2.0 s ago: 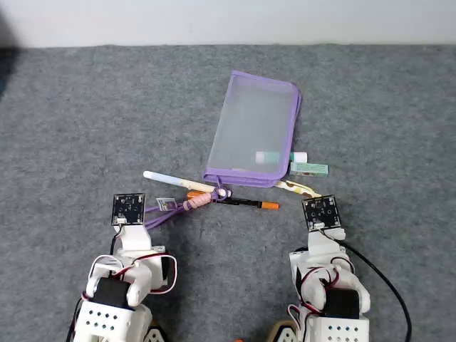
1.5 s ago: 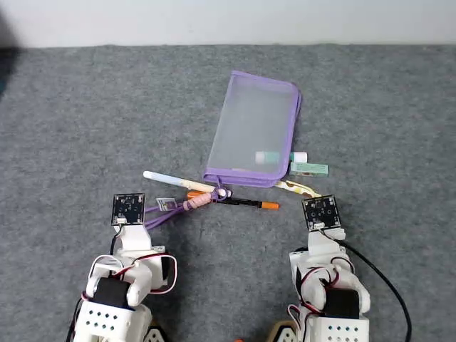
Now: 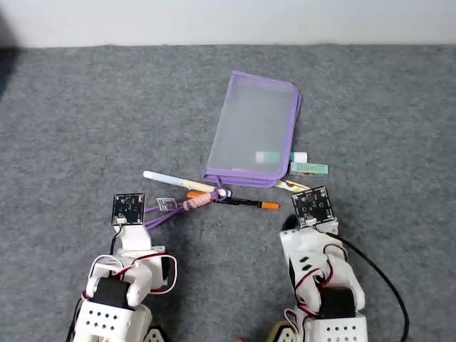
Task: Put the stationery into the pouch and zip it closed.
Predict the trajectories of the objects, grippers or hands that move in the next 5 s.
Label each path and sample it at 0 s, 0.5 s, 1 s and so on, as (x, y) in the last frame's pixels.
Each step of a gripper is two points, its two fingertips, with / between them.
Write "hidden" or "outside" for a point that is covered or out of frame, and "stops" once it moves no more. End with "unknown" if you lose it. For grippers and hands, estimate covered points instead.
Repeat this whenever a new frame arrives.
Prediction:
purple mesh zipper pouch: (254, 129) (254, 129) (254, 129) (254, 129) (254, 129) (254, 129) (254, 127) (254, 125) (254, 122) (259, 123) (272, 126)
orange and black marker: (233, 200) (233, 200) (233, 200) (233, 200) (233, 200) (233, 200) (233, 200) (233, 201) (232, 207) stops
right gripper: (291, 215)/(301, 213) (261, 197)/(275, 195) (231, 179)/(250, 177) (199, 179)/(225, 177) (190, 189)/(216, 184) (199, 200)/(221, 191) (208, 197)/(221, 190) (203, 190)/(222, 186) (205, 191)/(217, 187) (212, 190)/(222, 187) (233, 194)/(244, 191)

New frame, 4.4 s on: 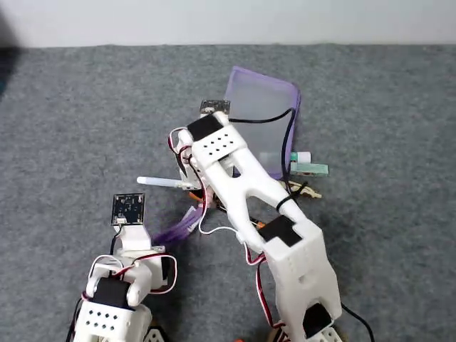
purple mesh zipper pouch: (256, 122) (269, 125) (279, 137) (281, 151) (275, 157) (258, 172) (239, 189) (227, 181) (224, 181) stops
left gripper: (140, 251)/(147, 252) (142, 251)/(149, 252) (154, 252)/(161, 253) (155, 235)/(164, 237) (128, 191)/(141, 192) (134, 180)/(162, 184) (148, 178)/(195, 186) (162, 187)/(209, 203) (171, 185)/(216, 204) (180, 180)/(213, 196) (188, 181)/(198, 189)
right gripper: (209, 190)/(219, 187) (229, 193)/(239, 190) (247, 210)/(258, 207) (254, 223)/(264, 219) (248, 215)/(258, 211) (244, 217)/(254, 212) (240, 223)/(249, 216) (227, 211)/(236, 203) (225, 212)/(234, 204) (224, 215)/(233, 208) (224, 219)/(233, 212)

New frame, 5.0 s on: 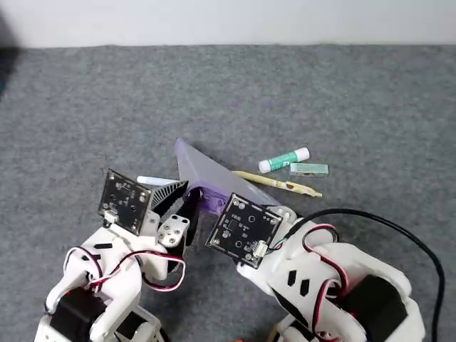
purple mesh zipper pouch: (224, 185) (229, 189) (221, 192) (213, 195) (188, 193) (138, 182) (121, 181) (120, 182) (122, 182) (125, 183) (132, 180)
orange and black marker: hidden (232, 211) (232, 211) (232, 211) (232, 211) (232, 211) (232, 211) (232, 211) (236, 216) (243, 225) (255, 222)
pastel blue and peach pen: (182, 184) (182, 184) (182, 184) (182, 184) (182, 184) (182, 184) (182, 184) (182, 184) (183, 179) (184, 172) (184, 169)
left gripper: (188, 181)/(198, 189) (182, 189)/(190, 193) (169, 194)/(177, 196) (156, 199)/(163, 199) (129, 200)/(136, 198) (85, 195)/(90, 192) (72, 203)/(77, 200) (72, 207)/(78, 204) (76, 208)/(82, 206) (82, 210)/(88, 207) (94, 206)/(100, 203)
right gripper: (224, 219)/(233, 212) (264, 238)/(273, 231) (288, 232)/(299, 228) (312, 227)/(325, 225) (324, 222)/(341, 221) (316, 216)/(341, 214) (257, 215)/(281, 203) (221, 213)/(242, 198) (219, 213)/(236, 200) (229, 213)/(239, 206) (242, 208)/(249, 203)

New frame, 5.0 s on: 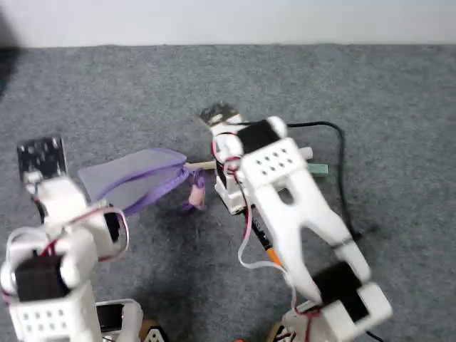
purple mesh zipper pouch: (132, 180) (135, 163) (140, 155) (142, 153) stops
orange and black marker: (255, 222) (211, 168) (143, 108) (129, 126) (132, 156) (133, 162) stops
yellow patterned pen: hidden hidden (284, 183) (284, 183) (284, 183) (284, 183) (281, 186) (274, 194) (270, 200) (277, 205) (256, 197)
left gripper: (94, 206)/(100, 203) (94, 180)/(100, 176) (98, 170)/(103, 166) stops
right gripper: (242, 208)/(249, 203) (197, 154)/(208, 148) (134, 103)/(147, 95) (119, 124)/(133, 115) (154, 145)/(179, 121) (216, 171)/(242, 151) (257, 187)/(277, 176) (258, 187)/(271, 180) (260, 187)/(267, 183) (263, 188)/(272, 183) (239, 178)/(249, 173)

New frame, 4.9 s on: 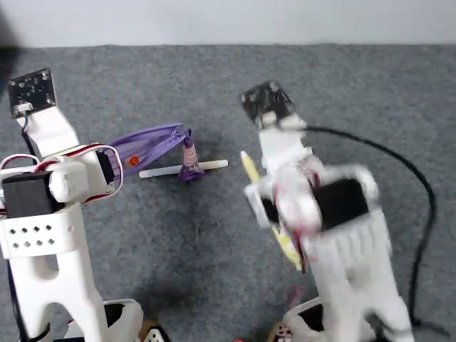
yellow patterned pen: (271, 211) (192, 144) (138, 106) (138, 125) (145, 146) (143, 151) (140, 156) stops
right gripper: (254, 190)/(264, 185) (179, 132)/(191, 125) (126, 98)/(140, 90) (128, 118)/(140, 110) (162, 142)/(176, 133) (223, 155)/(240, 143) (283, 168)/(304, 153) (296, 174)/(316, 159) (291, 176)/(310, 161) (289, 178)/(305, 164) (293, 177)/(305, 168)

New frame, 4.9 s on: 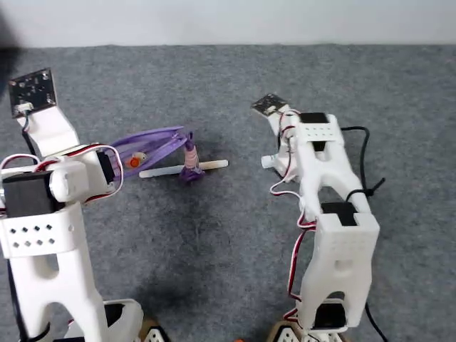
purple mesh zipper pouch: (144, 152) (144, 152) (142, 146) (142, 146) (142, 146) (143, 150) (144, 149) (144, 150) (122, 155) (101, 157) (99, 157)
orange and black marker: (133, 162) (133, 162) (133, 158) (133, 158) (133, 158) hidden (138, 152) (139, 152) (126, 155) (108, 156) (105, 155)
yellow patterned pen: (140, 157) (140, 157) (139, 154) (139, 154) hidden hidden hidden (142, 152) (125, 153) (106, 152) (103, 152)
green rectangular eraser: hidden (308, 185) (274, 207) (187, 172) (138, 125) (132, 136) (123, 153) (122, 162) (111, 166) (90, 171) (85, 172)
left gripper: (100, 168)/(106, 165) (100, 168)/(106, 165) (99, 163)/(105, 160) (99, 163)/(105, 160) (99, 163)/(105, 160) (100, 164)/(106, 160) (100, 164)/(106, 160) (100, 165)/(106, 162) (77, 171)/(83, 167) (57, 173)/(62, 169) (55, 173)/(61, 169)
right gripper: (292, 177)/(304, 167) (296, 180)/(309, 172) (264, 197)/(279, 190) (170, 167)/(187, 153) (121, 120)/(136, 108) (118, 133)/(131, 122) (145, 144)/(160, 130) (207, 138)/(224, 129) (236, 144)/(254, 135) (214, 165)/(228, 151) (199, 175)/(211, 159)

